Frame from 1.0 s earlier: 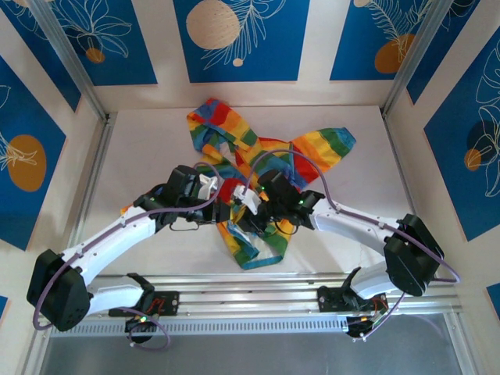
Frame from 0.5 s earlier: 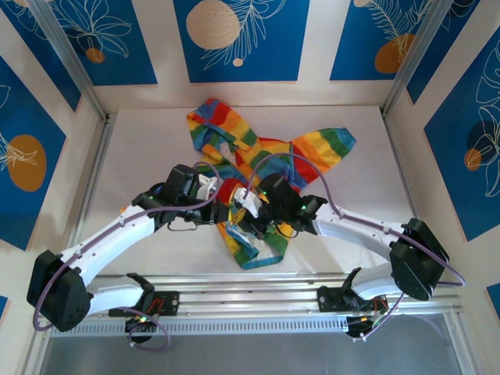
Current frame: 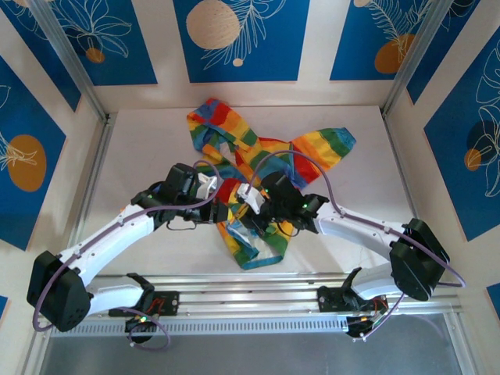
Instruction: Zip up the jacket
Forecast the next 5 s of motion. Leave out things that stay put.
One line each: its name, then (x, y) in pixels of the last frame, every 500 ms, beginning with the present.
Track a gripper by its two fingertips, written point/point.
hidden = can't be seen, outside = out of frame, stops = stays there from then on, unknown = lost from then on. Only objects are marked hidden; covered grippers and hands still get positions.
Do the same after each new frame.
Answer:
robot's left gripper: (230, 216)/(230, 216) (229, 216)/(229, 216) (228, 217)/(228, 217) (227, 217)/(227, 217) (225, 218)/(225, 218) (223, 218)/(223, 218) (219, 217)/(219, 217) (214, 217)/(214, 217) (212, 221)/(212, 221) (211, 227)/(211, 227) (214, 229)/(214, 229)
robot's right gripper: (240, 218)/(240, 218) (245, 213)/(245, 213) (254, 205)/(254, 205) (259, 197)/(259, 197) (261, 189)/(261, 189) (261, 180)/(261, 180) (263, 165)/(263, 165) (260, 146)/(260, 146) (264, 134)/(264, 134) (271, 118)/(271, 118) (271, 116)/(271, 116)

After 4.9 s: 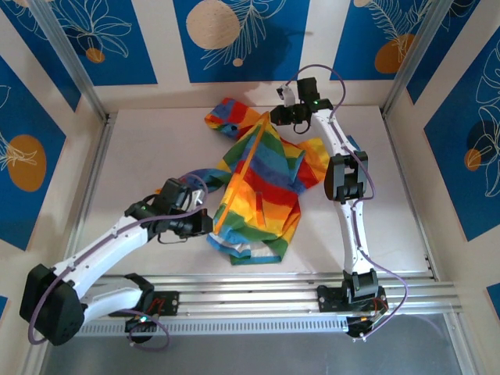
robot's left gripper: (213, 229)/(213, 229) (216, 229)/(216, 229) (207, 239)/(216, 237) (191, 211)/(206, 211) (165, 166)/(194, 174) (147, 172)/(176, 179) (155, 178)/(182, 183) (149, 179)/(176, 181) stops
robot's right gripper: (271, 117)/(271, 117) (272, 114)/(272, 114) (280, 109)/(286, 109) (283, 117)/(292, 116) (297, 150)/(313, 147) (313, 176)/(339, 175) (322, 173)/(348, 173) (320, 173)/(344, 173) (314, 174)/(338, 172) stops

